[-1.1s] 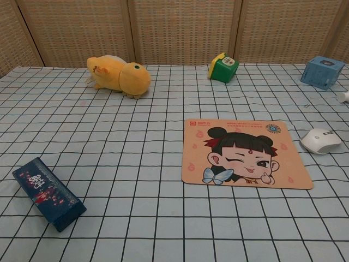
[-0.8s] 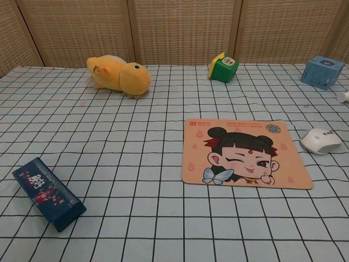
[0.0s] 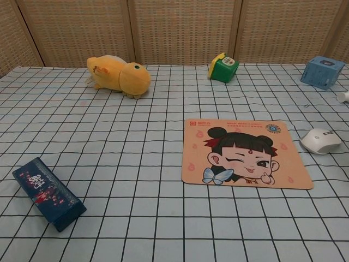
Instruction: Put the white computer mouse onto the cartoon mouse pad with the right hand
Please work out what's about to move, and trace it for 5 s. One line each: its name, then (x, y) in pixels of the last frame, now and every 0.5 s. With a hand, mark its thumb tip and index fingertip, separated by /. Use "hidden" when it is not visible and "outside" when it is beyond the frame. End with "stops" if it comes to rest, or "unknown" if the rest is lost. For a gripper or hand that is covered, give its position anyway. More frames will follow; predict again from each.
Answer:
white computer mouse: (321, 141) (321, 141) (321, 141) (321, 141) (321, 141) (313, 129) (271, 110) (246, 120) (237, 144) stops
five-fingered robot hand: outside (348, 128)/(327, 97) (338, 146)/(312, 116) (332, 152)/(306, 122) (325, 154)/(304, 130) (315, 144)/(299, 120) (277, 127)/(256, 104) (256, 133)/(231, 116) (250, 153)/(222, 142) (253, 154)/(221, 142) (273, 142)/(231, 120)

